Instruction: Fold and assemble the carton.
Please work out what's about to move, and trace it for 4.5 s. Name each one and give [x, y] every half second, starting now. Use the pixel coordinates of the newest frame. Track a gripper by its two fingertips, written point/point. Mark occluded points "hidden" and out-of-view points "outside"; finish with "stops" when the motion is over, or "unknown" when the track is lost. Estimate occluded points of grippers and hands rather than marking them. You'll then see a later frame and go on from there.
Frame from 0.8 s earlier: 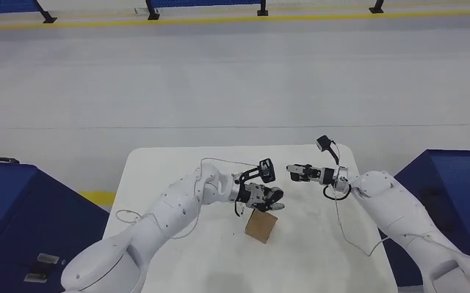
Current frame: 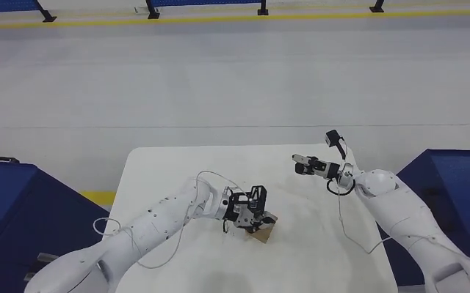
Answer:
robot's left gripper: [276, 228]/[276, 228] [272, 222]/[272, 222] [271, 225]/[271, 225] [273, 224]/[273, 224] [272, 224]/[272, 225] [274, 224]/[274, 224] [277, 221]/[277, 222] [279, 224]/[279, 224] [278, 224]/[278, 225] [279, 202]/[279, 202]

